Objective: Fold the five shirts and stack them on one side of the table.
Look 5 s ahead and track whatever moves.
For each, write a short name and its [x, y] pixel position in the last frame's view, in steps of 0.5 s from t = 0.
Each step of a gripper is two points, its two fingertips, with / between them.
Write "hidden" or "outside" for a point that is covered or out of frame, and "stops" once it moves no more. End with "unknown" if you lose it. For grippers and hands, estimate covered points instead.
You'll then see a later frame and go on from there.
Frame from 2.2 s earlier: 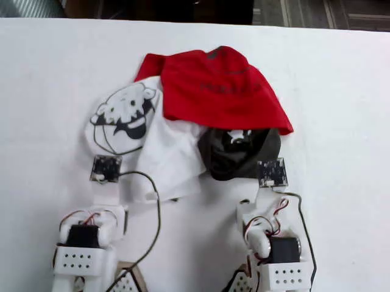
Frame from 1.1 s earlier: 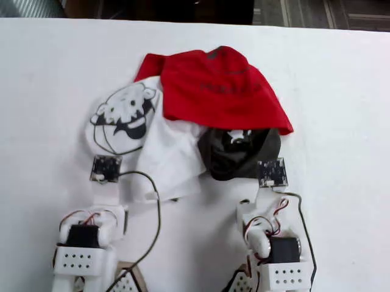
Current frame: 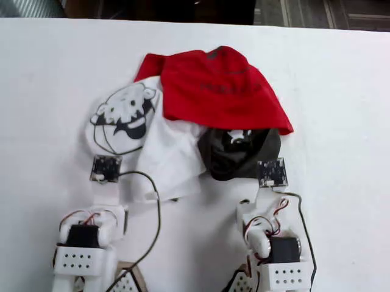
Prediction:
red shirt: [214, 90] [214, 90] [214, 90] [214, 90] [214, 90] [214, 90] [217, 90] [220, 90] [218, 91] [209, 92] [150, 105]
white printed shirt: [148, 140] [148, 140] [148, 140] [148, 140] [148, 140] [148, 139] [151, 135] [152, 134] [147, 138] [135, 136] [119, 129]
black printed shirt: [225, 152] [225, 152] [225, 152] [225, 152] [225, 152] [225, 152] [225, 152] [225, 152] [223, 153] [220, 154] [216, 154]
left gripper: [111, 206]/[117, 206] [113, 206]/[119, 206] [106, 199]/[112, 201] [93, 168]/[100, 170] [101, 139]/[109, 140] [139, 129]/[150, 133] [165, 109]/[182, 115] [165, 90]/[190, 92] [165, 97]/[187, 96] [155, 104]/[165, 105] [127, 91]/[134, 91]
right gripper: [245, 201]/[251, 201] [245, 201]/[251, 201] [250, 162]/[266, 160] [255, 151]/[273, 148] [253, 153]/[269, 150] [253, 152]/[266, 150] [268, 153]/[278, 150] [275, 155]/[285, 152] stops

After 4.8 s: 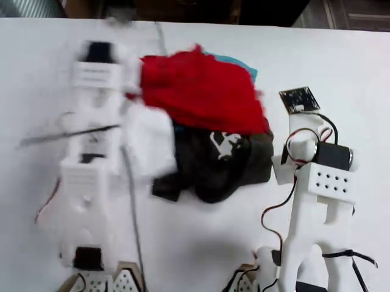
red shirt: [195, 92] [83, 124] [56, 134] [56, 135] [56, 136] [47, 135] [23, 130] [34, 123] [40, 130] stops
white printed shirt: [119, 129] hidden hidden [2, 173] [2, 173] [2, 173] hidden [2, 186] [2, 193] stops
black printed shirt: [216, 154] [216, 154] [216, 154] [216, 154] [216, 154] [216, 154] [216, 154] [216, 154] [216, 154] [216, 154] [198, 143]
left gripper: [127, 91]/[134, 91] outside outside [20, 76]/[32, 63] [101, 120]/[128, 120] [87, 127]/[99, 129] [3, 113]/[9, 108] [15, 88]/[44, 76] [189, 102]/[214, 112] [223, 151]/[235, 159] [176, 122]/[184, 126]
right gripper: [275, 156]/[285, 154] [275, 156]/[285, 154] [275, 156]/[284, 154] [279, 154]/[289, 152] [305, 152]/[316, 151] [305, 153]/[315, 151] [307, 153]/[317, 151] [317, 152]/[328, 151] outside outside outside

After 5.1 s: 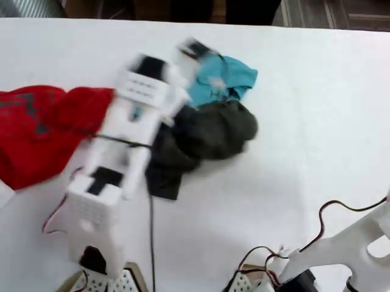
black printed shirt: [195, 141] [48, 91] [8, 107] [10, 121] [14, 123] [17, 126] [13, 130] stops
teal shirt: [196, 92] [196, 92] [196, 92] [196, 92] [196, 92] [196, 92] [195, 100] [191, 131] [195, 133] stops
left gripper: [167, 116]/[174, 119] [9, 76]/[16, 73] outside outside outside [33, 99]/[68, 87] [98, 115]/[137, 117] [106, 113]/[144, 117] [122, 121]/[160, 122] [135, 136]/[169, 141] [146, 158]/[174, 169]
right gripper: outside [337, 154]/[347, 156] [276, 127]/[289, 125] [231, 107]/[245, 102] [196, 111]/[211, 105] [171, 112]/[184, 105] [181, 107]/[187, 104] [189, 130]/[196, 127] [210, 135]/[221, 130] [247, 133]/[260, 127] [294, 125]/[307, 120]

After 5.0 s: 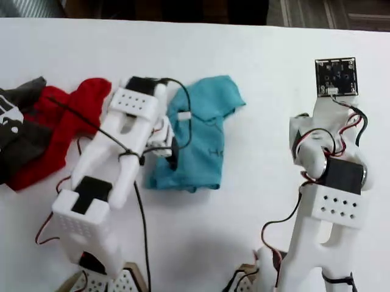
teal shirt: [194, 135] [193, 135] [191, 139] [181, 129] [146, 113] [131, 130] [126, 132] [139, 125] [202, 105] [245, 129] [255, 140]
left gripper: [146, 158]/[174, 169] [148, 159]/[162, 164] [160, 170]/[172, 176] [149, 145]/[156, 148] [106, 113]/[112, 116] [91, 146]/[98, 150] [84, 150]/[90, 153] [86, 136]/[92, 139] [104, 102]/[114, 104] [150, 104]/[169, 109] [178, 109]/[195, 114]
right gripper: [294, 125]/[307, 120] [293, 127]/[306, 122] [293, 127]/[306, 122] [291, 126]/[304, 122] [267, 120]/[281, 117] [194, 105]/[209, 101] [177, 110]/[189, 106] [194, 97]/[200, 96] [253, 78]/[259, 77] [285, 124]/[292, 124] [305, 145]/[312, 146]

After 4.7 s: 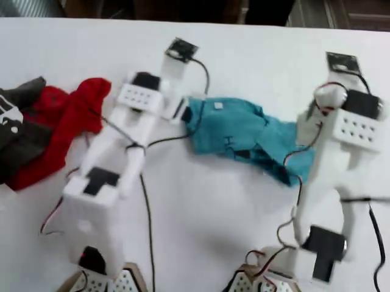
teal shirt: [255, 136] [256, 142] [256, 142] [256, 142] [255, 142] [243, 138] [211, 135] [187, 144] [182, 152] [181, 139] [181, 135]
left gripper: [172, 114]/[190, 120] [182, 105]/[198, 110] [181, 104]/[192, 108] [184, 104]/[196, 105] [192, 108]/[206, 107] [181, 108]/[188, 110] [137, 107]/[144, 109] [100, 120]/[106, 123] [96, 124]/[102, 127] stops
right gripper: [302, 140]/[308, 141] [308, 148]/[314, 150] [308, 148]/[314, 150] [308, 148]/[314, 150] [308, 148]/[314, 150] [305, 147]/[312, 148] [279, 149]/[289, 147] [236, 168]/[251, 161] [217, 189]/[229, 181] [230, 158]/[237, 153] [243, 139]/[249, 136]

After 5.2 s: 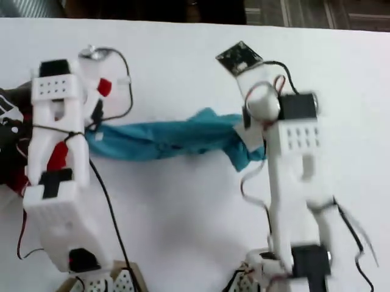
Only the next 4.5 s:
teal shirt: [181, 138] [167, 146] [185, 149] [190, 149] [190, 149] [185, 150] [178, 151] [173, 164] [182, 167] [192, 163]
left gripper: [91, 124]/[97, 127] [89, 114]/[96, 116] [109, 123]/[116, 125] [114, 123]/[120, 125] [111, 123]/[117, 125] [106, 118]/[112, 120] [102, 112]/[108, 114] [97, 111]/[103, 113] [102, 118]/[108, 120] [105, 120]/[111, 122]
right gripper: [245, 141]/[251, 137] [234, 164]/[240, 160] [256, 144]/[262, 141] [251, 158]/[263, 151] [235, 178]/[249, 169] [235, 176]/[245, 169] [238, 169]/[245, 164] [238, 188]/[244, 184] [244, 175]/[250, 171] [261, 146]/[270, 142]

